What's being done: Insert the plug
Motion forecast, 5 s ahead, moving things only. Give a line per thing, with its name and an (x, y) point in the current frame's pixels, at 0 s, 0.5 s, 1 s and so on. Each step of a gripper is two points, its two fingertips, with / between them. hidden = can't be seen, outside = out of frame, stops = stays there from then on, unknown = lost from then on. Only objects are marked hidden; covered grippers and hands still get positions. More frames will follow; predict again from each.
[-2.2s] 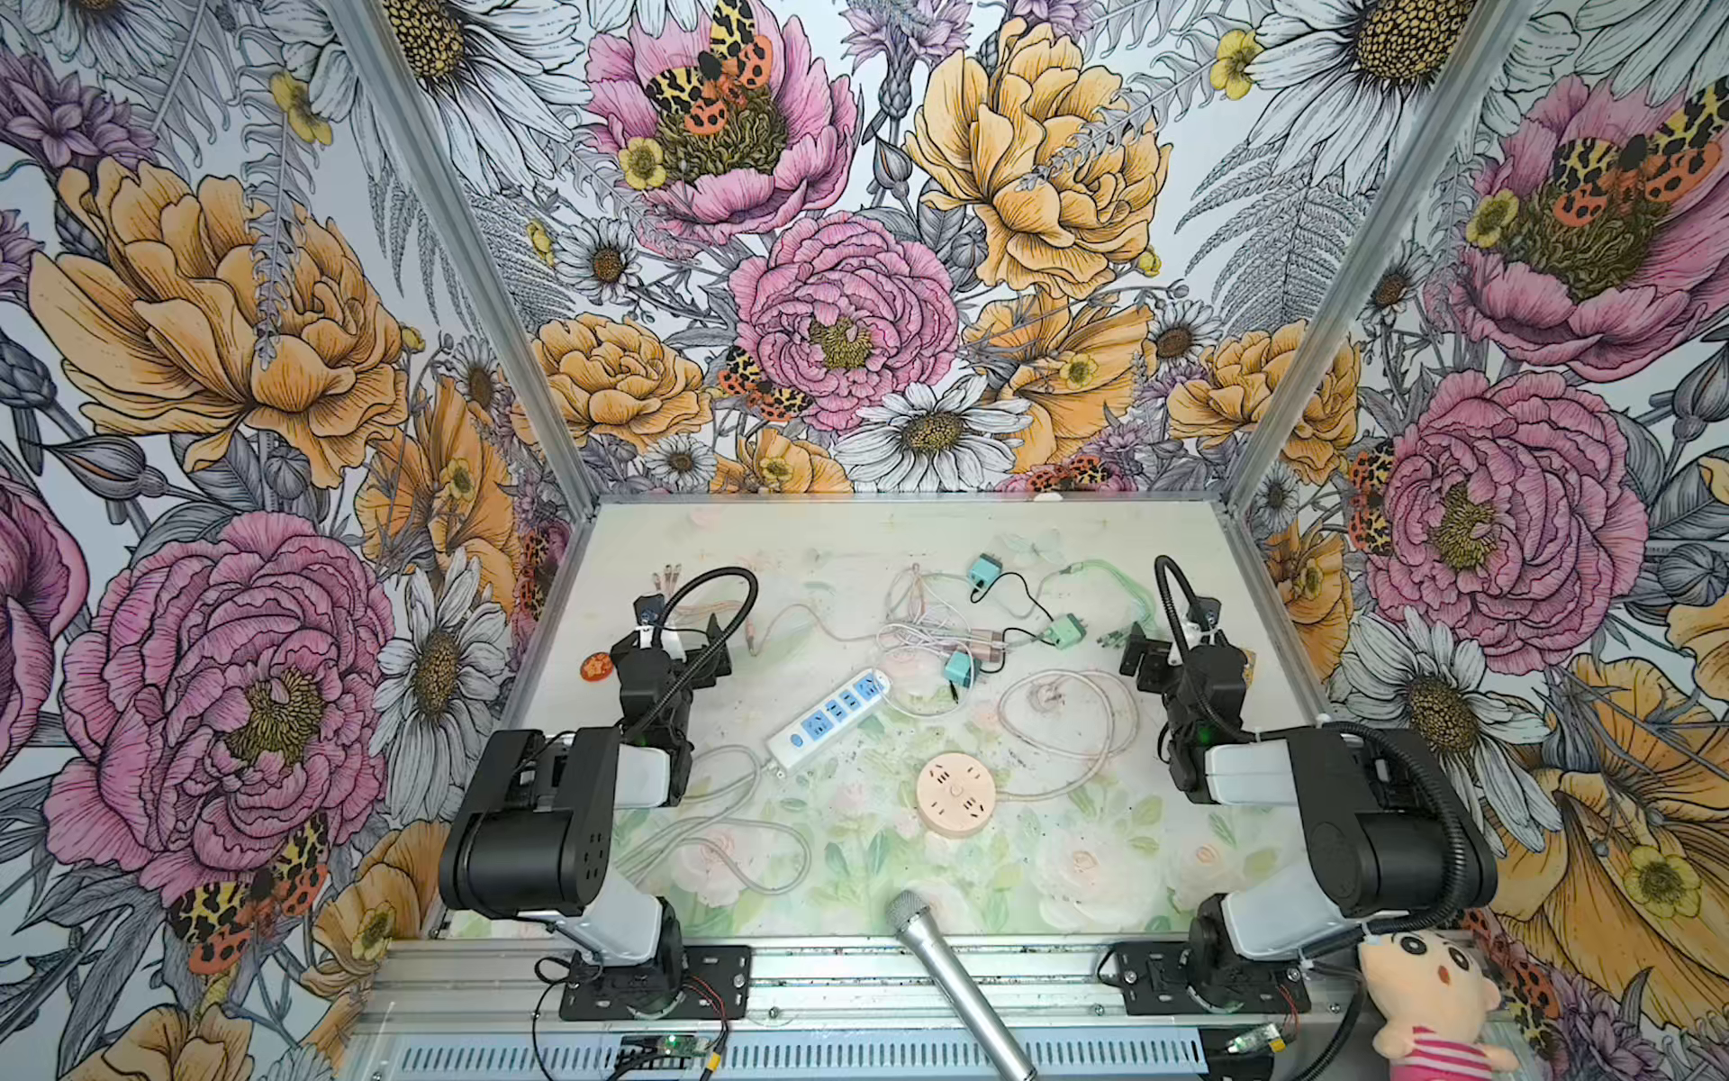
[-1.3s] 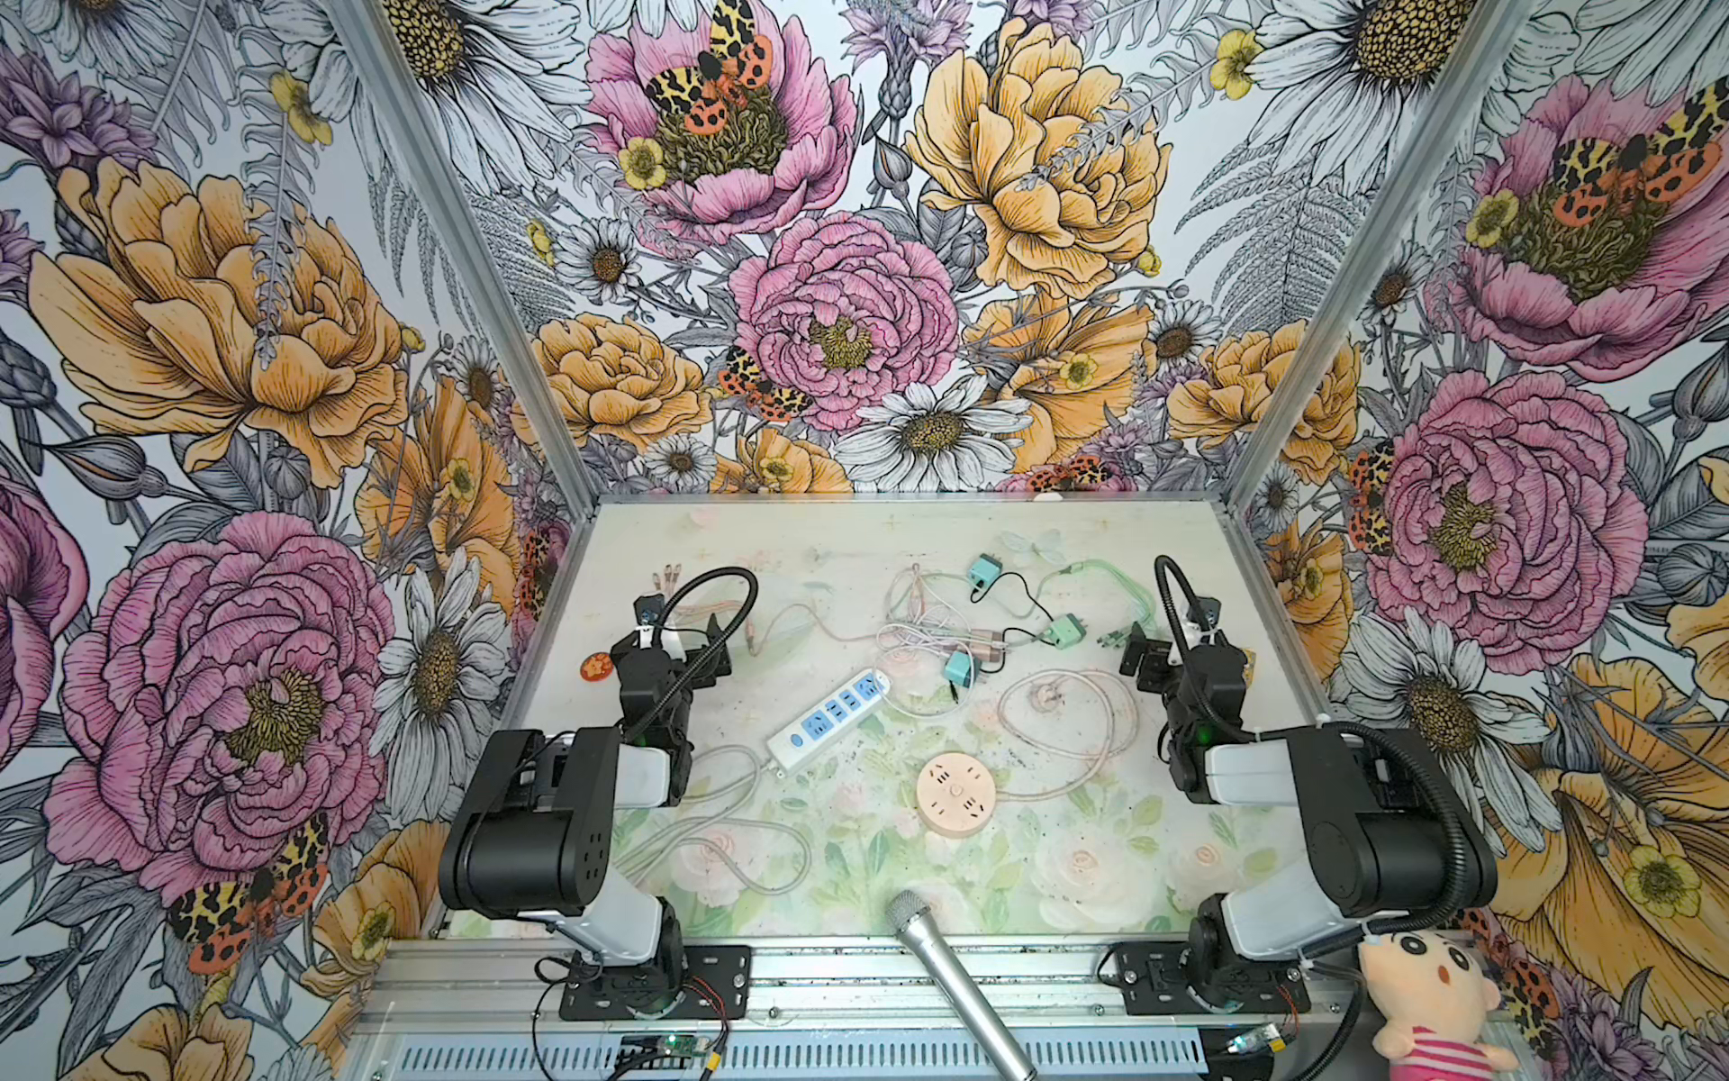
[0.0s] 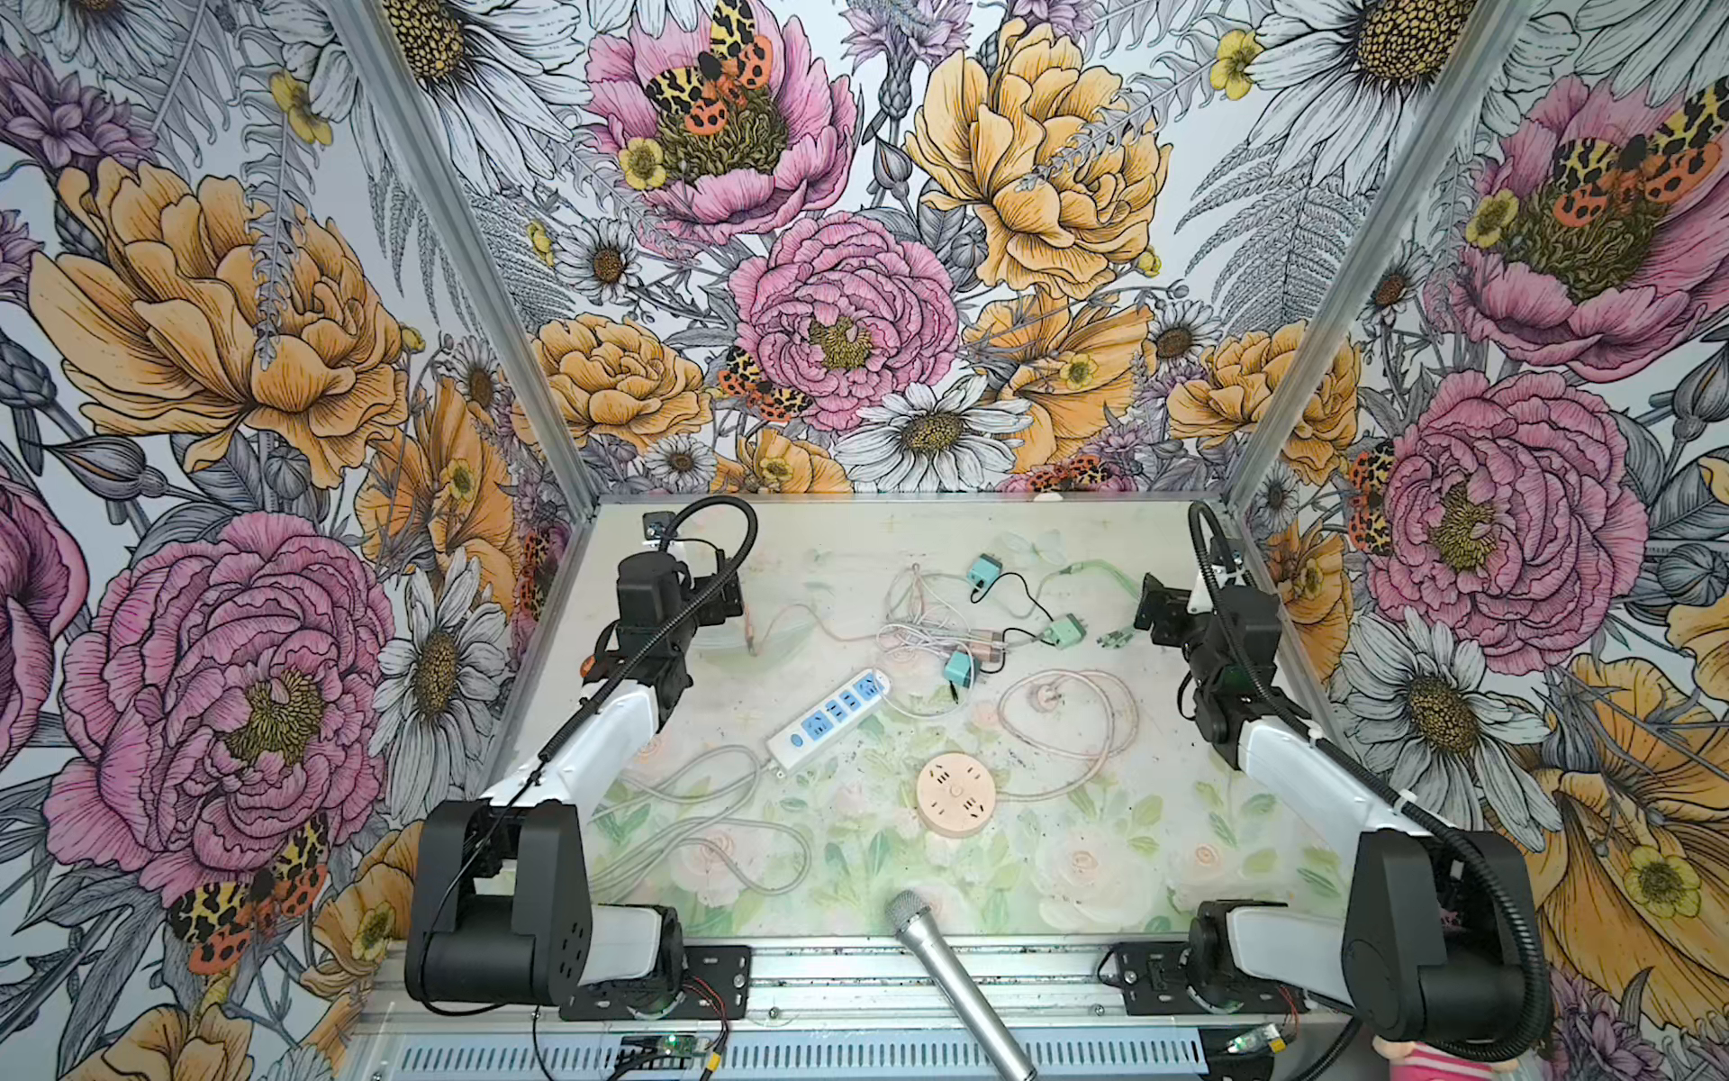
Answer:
pink charger plug: (986, 651) (986, 651) (986, 651) (986, 651) (986, 651) (986, 651) (986, 651) (986, 651) (978, 638) (953, 605) (916, 578)
pink multi-head charging cable: (816, 616) (816, 616) (816, 616) (816, 616) (816, 616) (816, 616) (816, 616) (816, 611) (818, 597) (824, 573) (822, 575)
left gripper: (738, 611)/(716, 611) (773, 605)/(746, 605) (800, 608)/(773, 608) (828, 608)/(802, 606) (876, 602)/(854, 598) (912, 595)/(893, 590) (929, 586)/(913, 584) (919, 570)/(910, 567) (912, 546)/(907, 543) (910, 515)/(904, 513) (905, 513)/(899, 510)
right gripper: (1140, 624)/(1145, 600) (1118, 631)/(1121, 604) (1078, 648)/(1079, 619) (1057, 653)/(1055, 623) stops

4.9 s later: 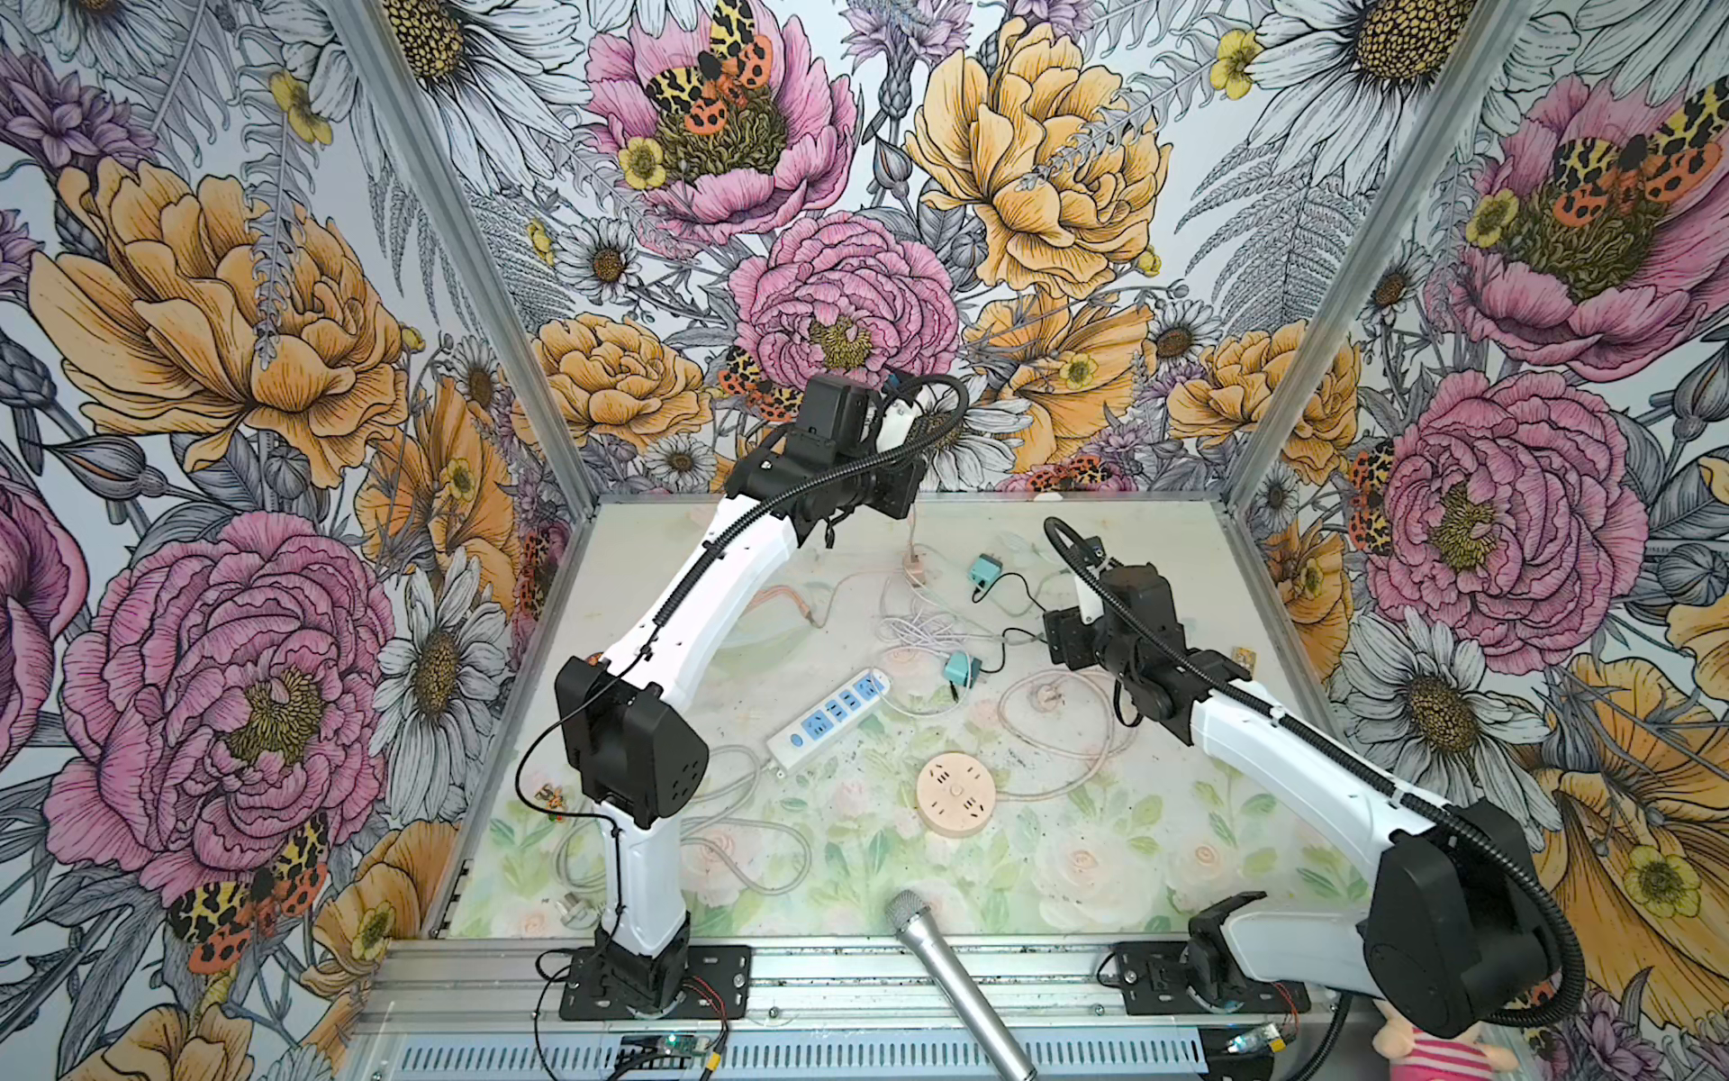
pink charger plug: (916, 570) (916, 630) (907, 638) (893, 640) stops
pink multi-head charging cable: (821, 573) (824, 589) (830, 595) (833, 602) (834, 605) (833, 605) (822, 605) (788, 592) (763, 598) (767, 628) (786, 659)
left gripper: (905, 511)/(900, 508) (902, 527)/(897, 524) (922, 559)/(917, 556) (939, 589)/(930, 585) (931, 606)/(919, 601) (893, 608)/(880, 602) (855, 606)/(845, 603) (786, 571)/(778, 570) (740, 566)/(726, 566) (757, 590)/(735, 590) (817, 609)/(790, 609)

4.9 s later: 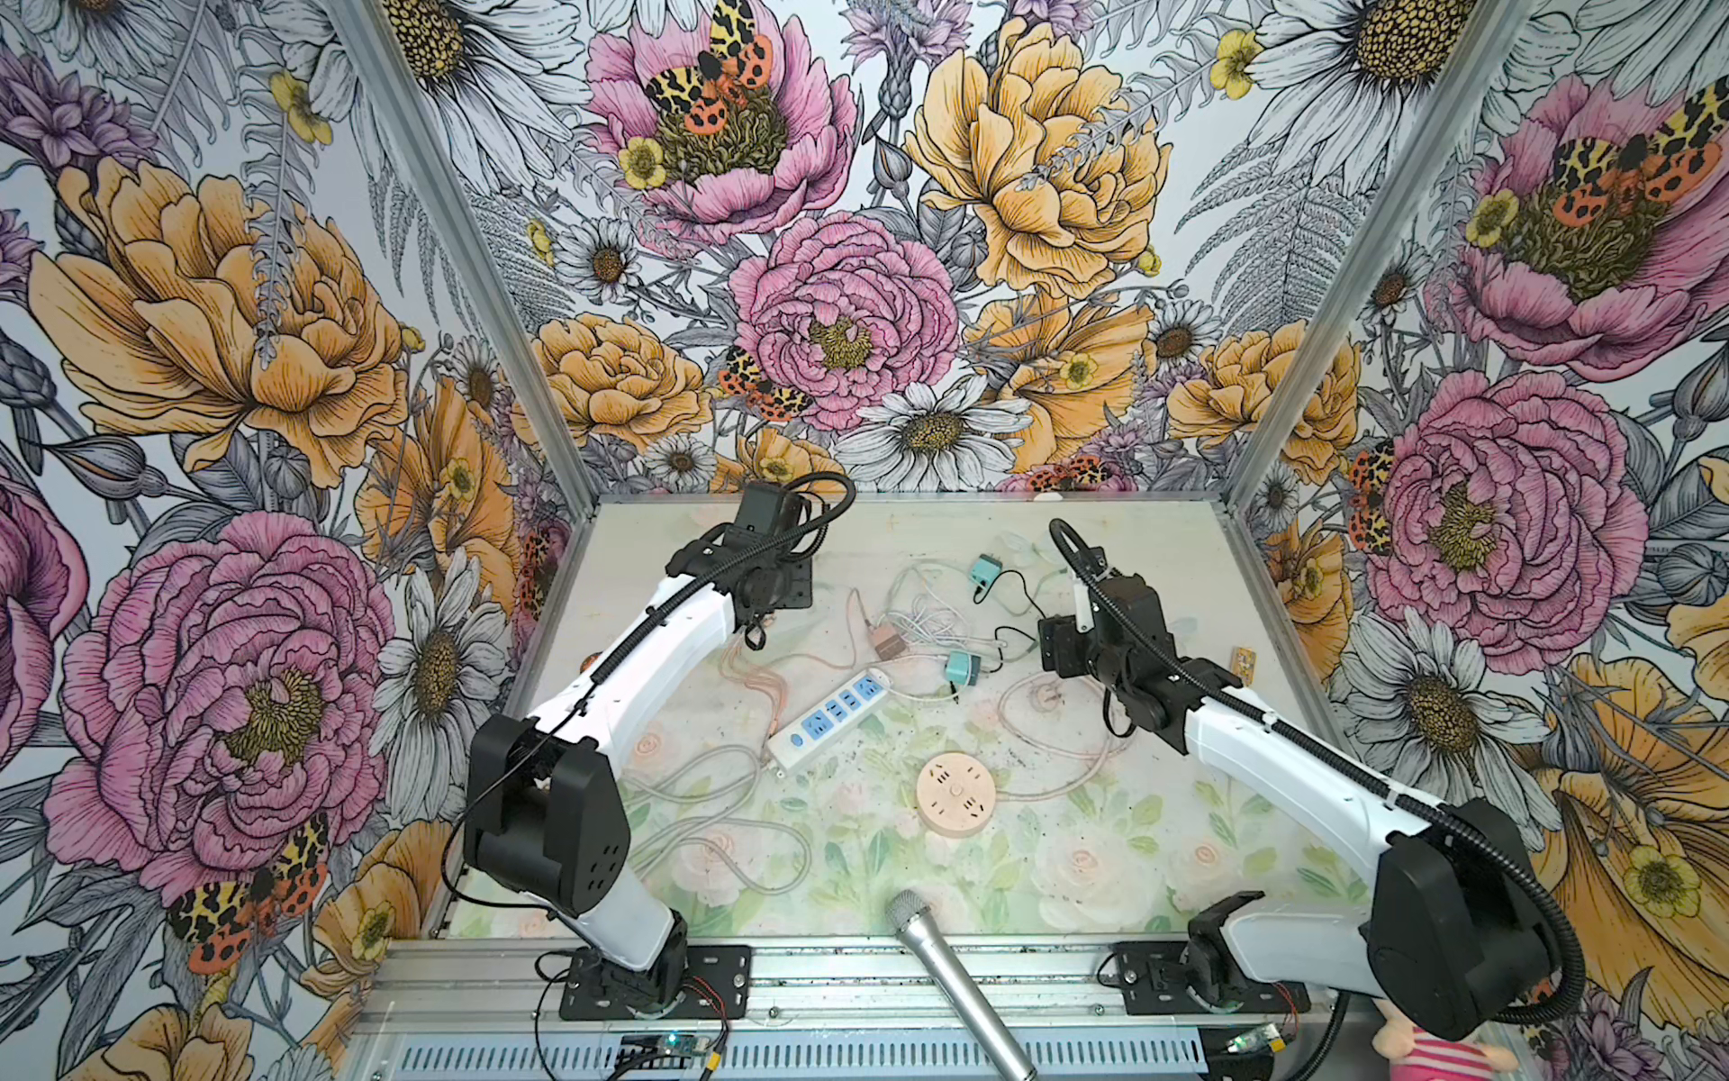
left gripper: (808, 605)/(781, 605) (874, 633)/(847, 631) (901, 645)/(872, 645) (902, 645)/(874, 646) (897, 637)/(873, 642) (879, 629)/(857, 631) (853, 650)/(831, 649) (849, 659)/(828, 654) (865, 656)/(846, 648) (873, 651)/(855, 643) (880, 648)/(862, 634)
right gripper: (1046, 665)/(1043, 635) (1043, 665)/(1041, 635) (1040, 667)/(1038, 638) (1040, 668)/(1037, 638) (1037, 669)/(1032, 638) (1024, 671)/(1012, 635) (985, 640)/(957, 603) (941, 639)/(906, 609) (913, 649)/(883, 624) (904, 648)/(872, 624) (894, 642)/(870, 623)

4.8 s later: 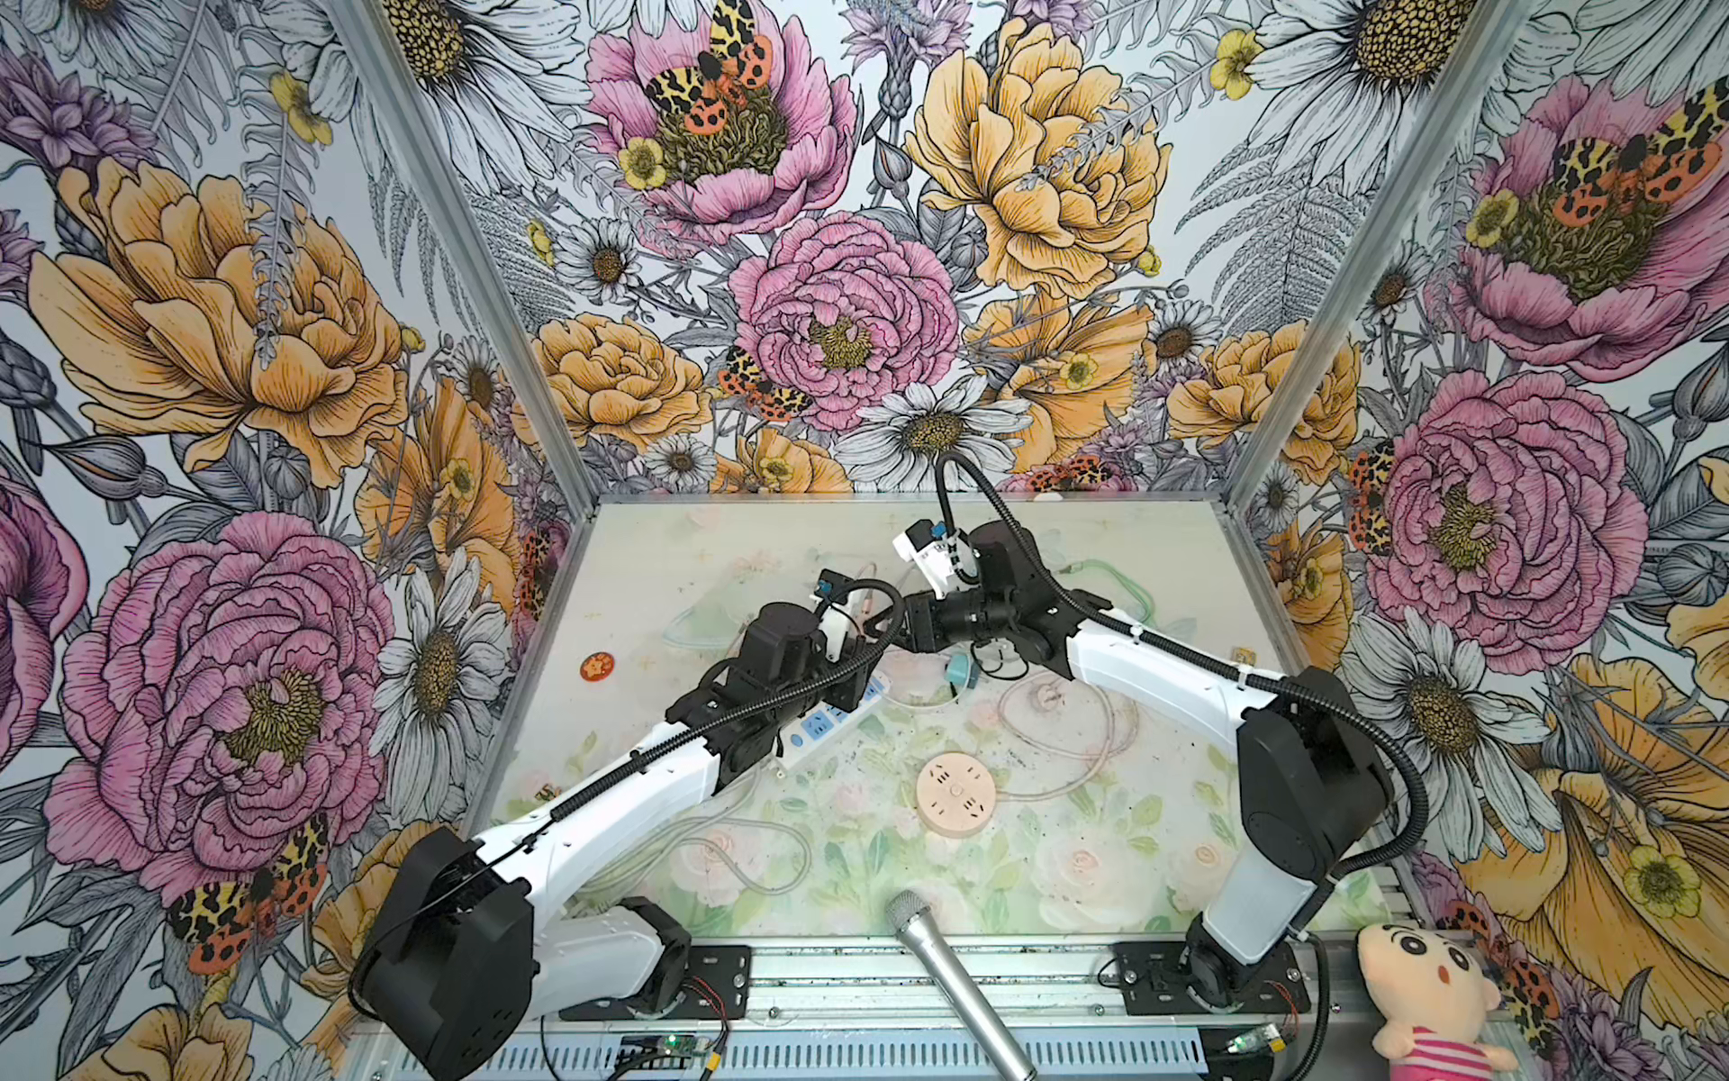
pink charger plug: hidden (881, 624) (887, 616) (887, 611) (886, 611) (886, 613) (819, 591) hidden (705, 649) (697, 644) (692, 643)
pink multi-head charging cable: (802, 649) (804, 649) (809, 649) (811, 649) (811, 649) (811, 649) (786, 646) (728, 664) (737, 670) (725, 658) (717, 648)
left gripper: (881, 646)/(862, 638) (879, 650)/(862, 629) (876, 637)/(854, 613) (879, 626)/(863, 604) (883, 626)/(871, 605) (887, 627)/(875, 605) (827, 595)/(811, 576) (690, 592)/(674, 578) (708, 637)/(692, 646) stops
right gripper: (897, 646)/(867, 624) (888, 635)/(874, 620) (894, 621)/(893, 603) (895, 616)/(898, 597) (894, 618)/(897, 599) (894, 621)/(897, 602) (904, 582)/(924, 556) (895, 588)/(917, 564) (803, 670)/(825, 673) (763, 730)/(785, 732) (739, 735)/(758, 740)

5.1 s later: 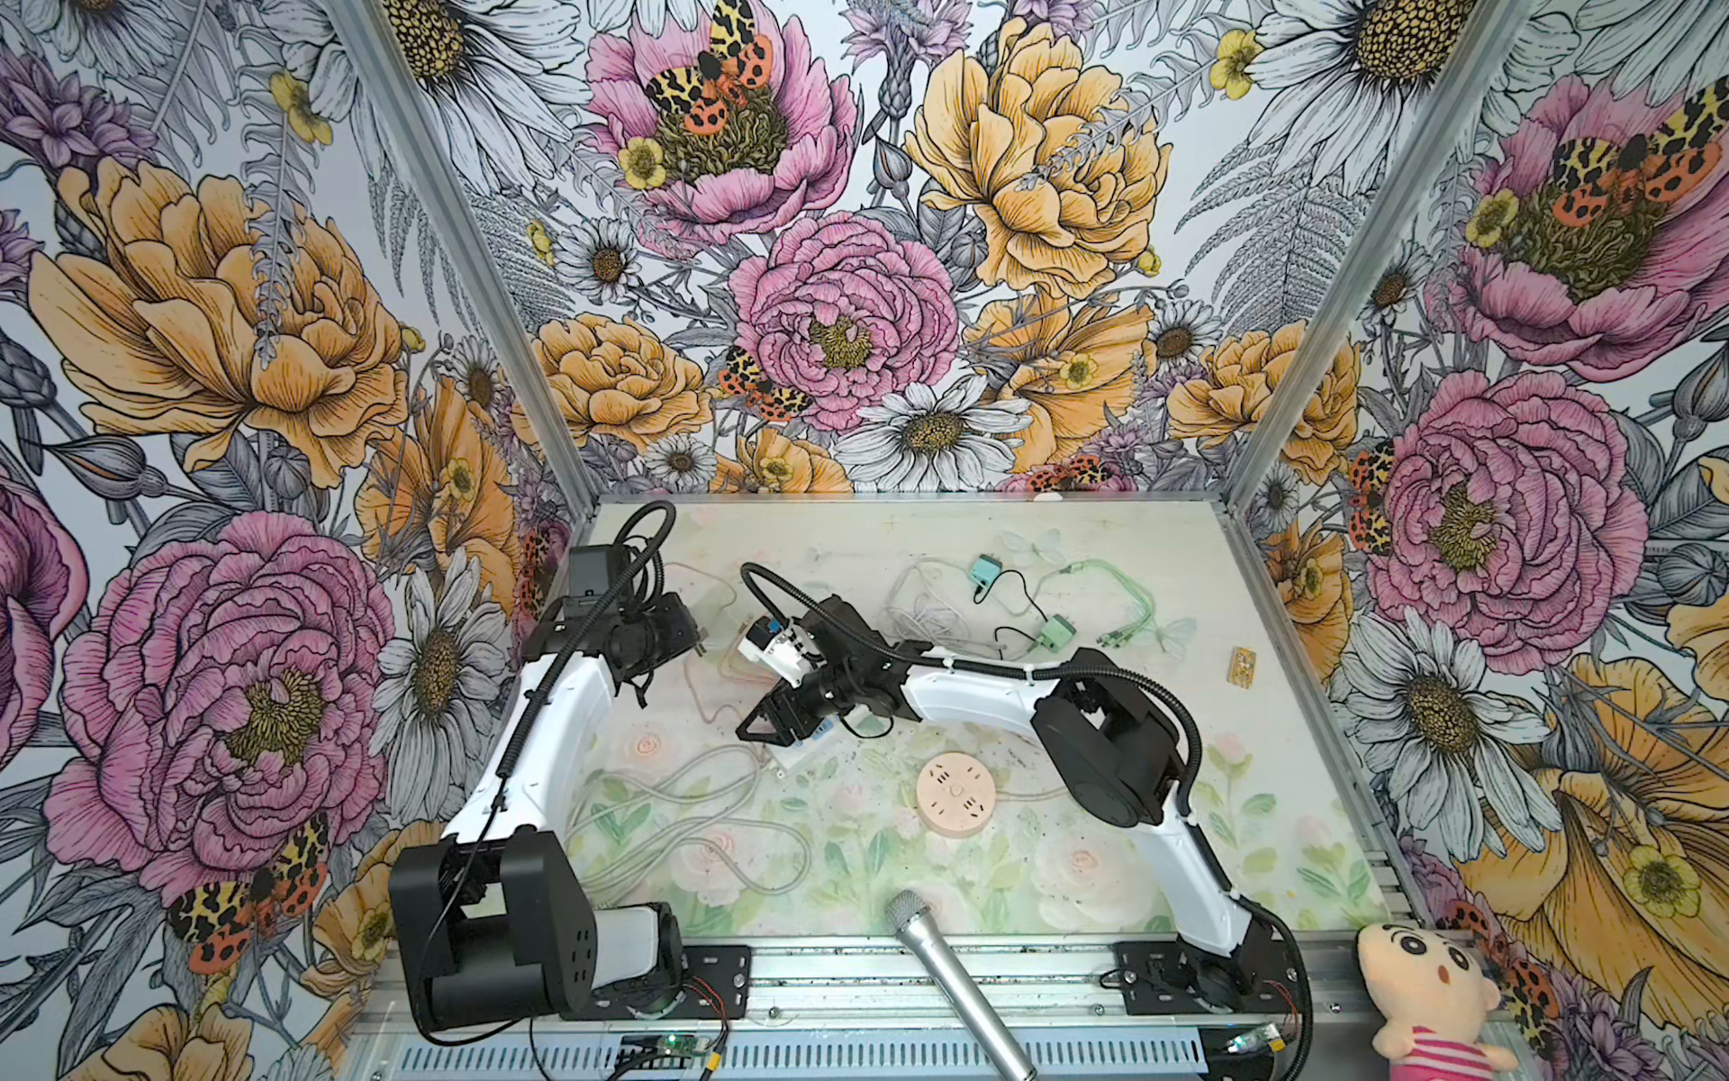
pink charger plug: (692, 643) (700, 652) (744, 666) hidden hidden hidden hidden hidden hidden (846, 697) (852, 693)
pink multi-head charging cable: (716, 646) (724, 625) (749, 613) (756, 609) (774, 615) (770, 616) (770, 616) (770, 616) (770, 616) (781, 613) (793, 611)
left gripper: (700, 635)/(683, 649) (704, 641)/(692, 659) (747, 653)/(734, 674) (803, 677)/(788, 696) (833, 694)/(815, 710) (832, 710)/(813, 723) (812, 716)/(796, 729) (818, 731)/(802, 742) (835, 738)/(819, 740) (854, 708)/(835, 700) (860, 708)/(839, 698)
right gripper: (735, 732)/(754, 738) (748, 679)/(767, 684) (777, 637)/(792, 644) (830, 609)/(843, 617) (898, 595)/(909, 606) (935, 620)/(943, 628) (942, 634)/(951, 642) (943, 655)/(951, 663) (946, 662)/(954, 673) (894, 700)/(910, 681) (870, 706)/(882, 685)

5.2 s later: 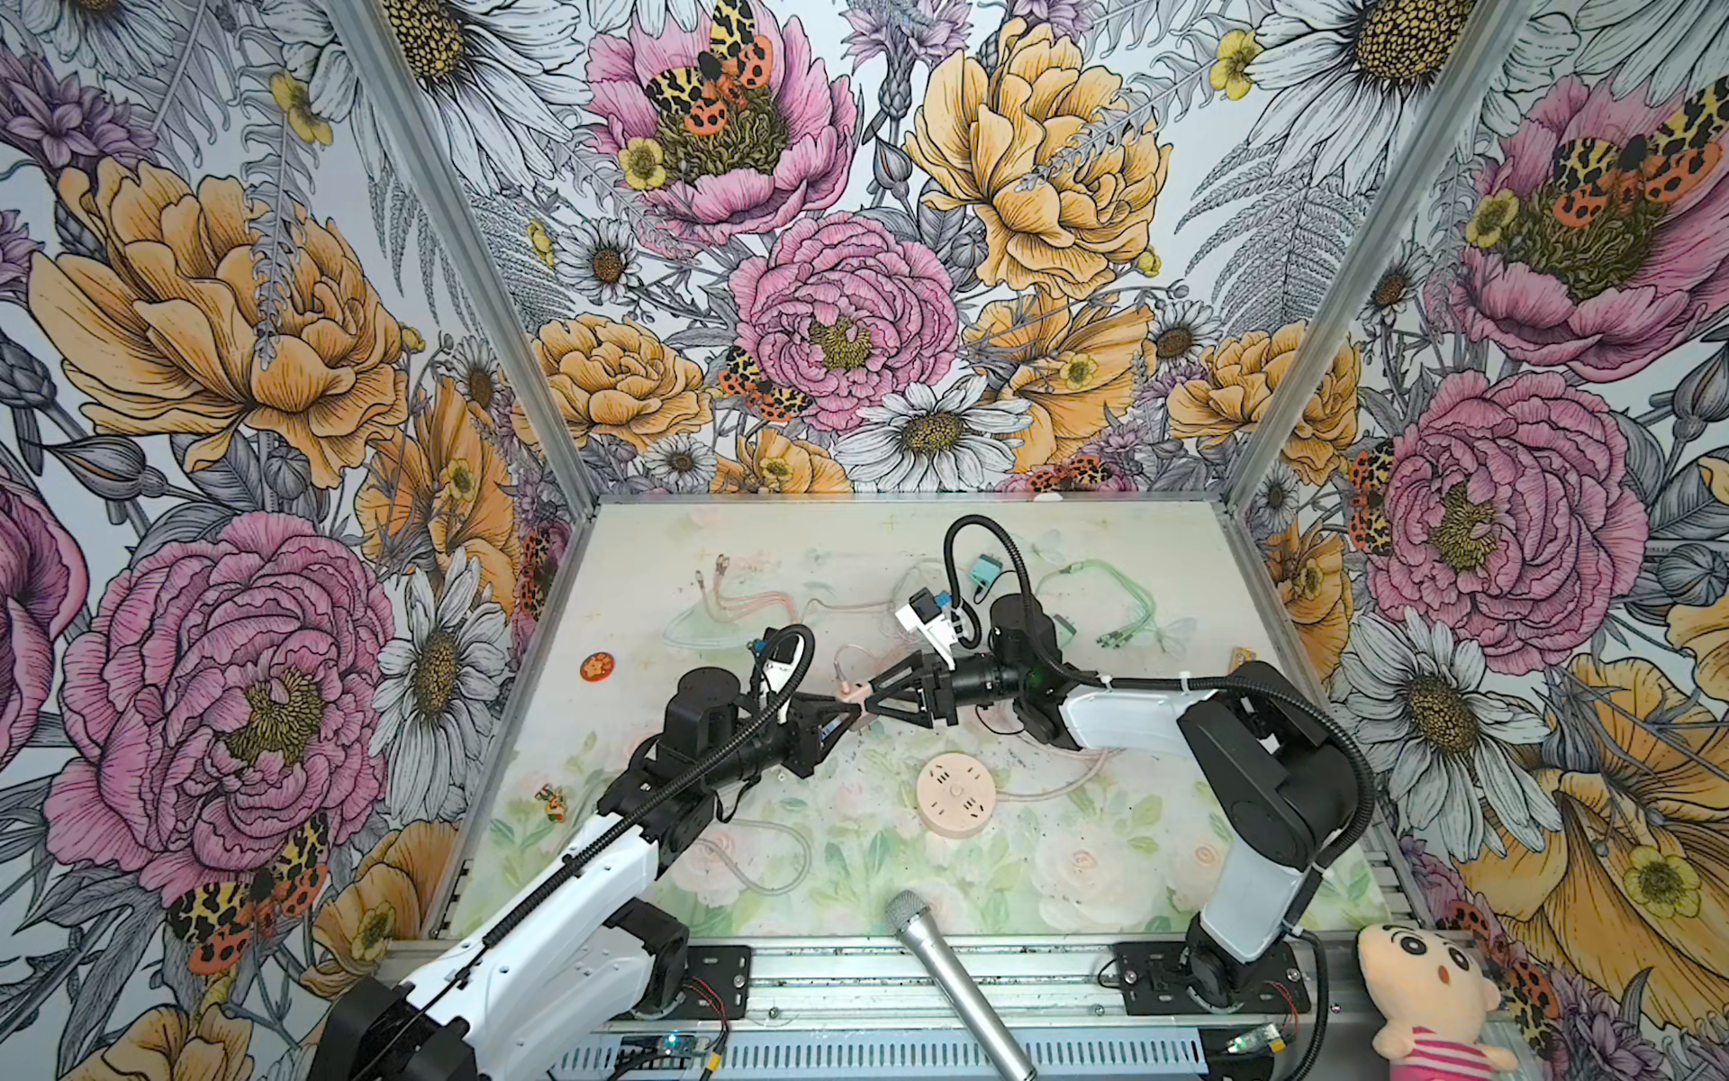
pink charger plug: (854, 692) (856, 691) (864, 687) (865, 697) (864, 712) (867, 728) (859, 740) (859, 748) (862, 735) (867, 713) (867, 711)
right gripper: (862, 708)/(873, 686) (866, 707)/(875, 685) (869, 710)/(881, 686) (870, 718)/(883, 694) (872, 731)/(886, 706) (875, 746)/(889, 719) (868, 755)/(881, 729) (872, 759)/(883, 734) (873, 749)/(884, 723) (873, 731)/(887, 705) (875, 730)/(889, 705)

